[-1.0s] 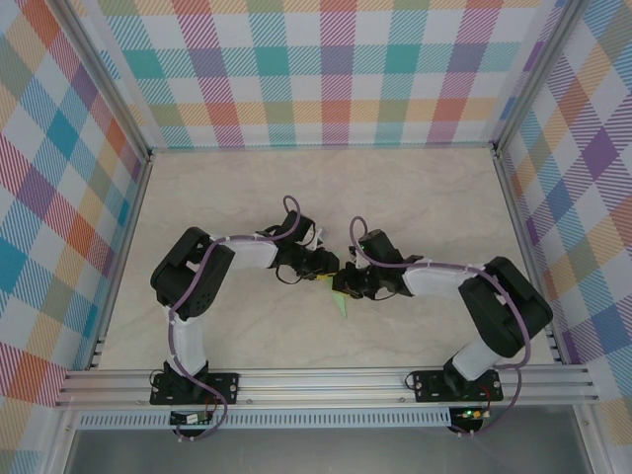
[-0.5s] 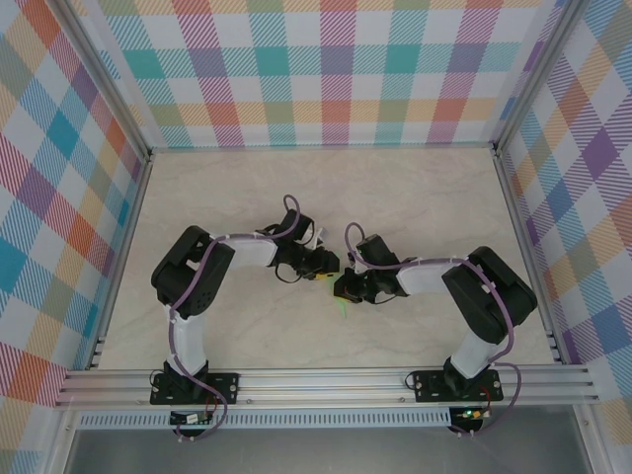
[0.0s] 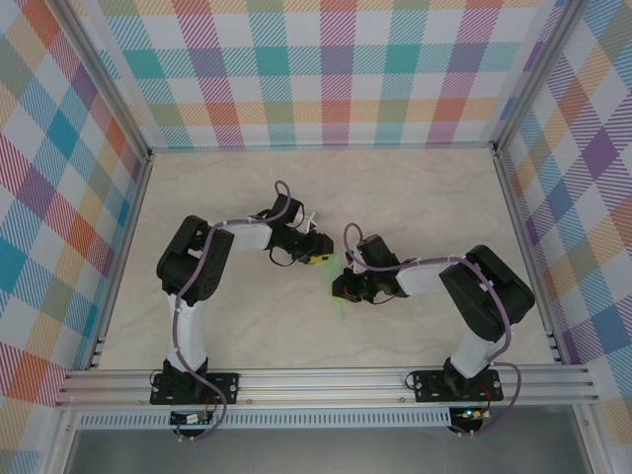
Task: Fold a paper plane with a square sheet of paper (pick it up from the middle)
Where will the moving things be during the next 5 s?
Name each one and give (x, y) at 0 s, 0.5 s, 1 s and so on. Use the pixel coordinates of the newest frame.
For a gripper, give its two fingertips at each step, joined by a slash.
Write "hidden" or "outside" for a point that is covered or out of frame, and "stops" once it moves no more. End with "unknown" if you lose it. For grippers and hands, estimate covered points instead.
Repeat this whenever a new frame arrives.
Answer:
robot's left gripper: (326, 257)/(334, 253) (313, 237)/(321, 233) (321, 255)/(327, 253) (330, 274)/(336, 272) (331, 274)/(336, 272) (328, 272)/(339, 269) (304, 261)/(329, 257) (310, 268)/(331, 266) (302, 274)/(315, 273) stops
robot's right gripper: (332, 295)/(333, 296) (331, 298)/(333, 298) (331, 298)/(333, 298) (334, 301)/(337, 302) (336, 315)/(339, 316) (351, 311)/(358, 312) (363, 286)/(374, 290) (353, 288)/(365, 292) (336, 282)/(350, 287) (329, 285)/(342, 289) (324, 284)/(339, 288)

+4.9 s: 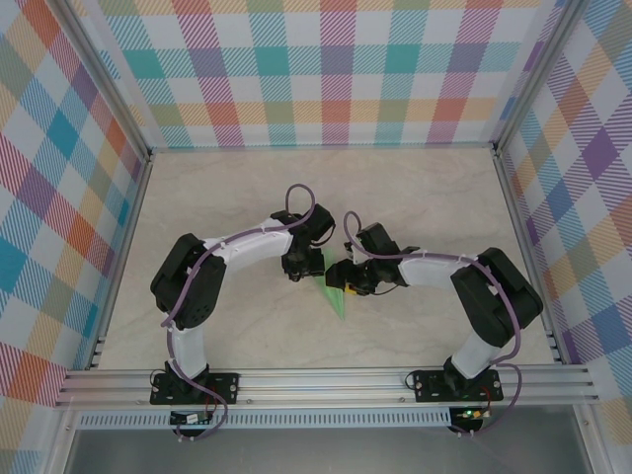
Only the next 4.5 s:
green paper plane: (329, 277) (329, 277) (329, 277) (334, 254) stops
robot's left gripper: (302, 275)/(314, 274) (302, 275)/(314, 274) (303, 275)/(314, 274) (281, 257)/(294, 253) (255, 264)/(269, 259) (254, 263)/(268, 258) (247, 259)/(263, 253) (190, 260)/(225, 245) (178, 250)/(212, 239) (194, 241)/(227, 235)
robot's right gripper: (325, 284)/(339, 288) (325, 288)/(337, 290) (325, 288)/(333, 290) (336, 266)/(338, 266) (338, 264)/(342, 264) (334, 269)/(344, 268) (330, 268)/(350, 267) (387, 223)/(420, 228) (425, 240)/(458, 243) (416, 231)/(449, 231)

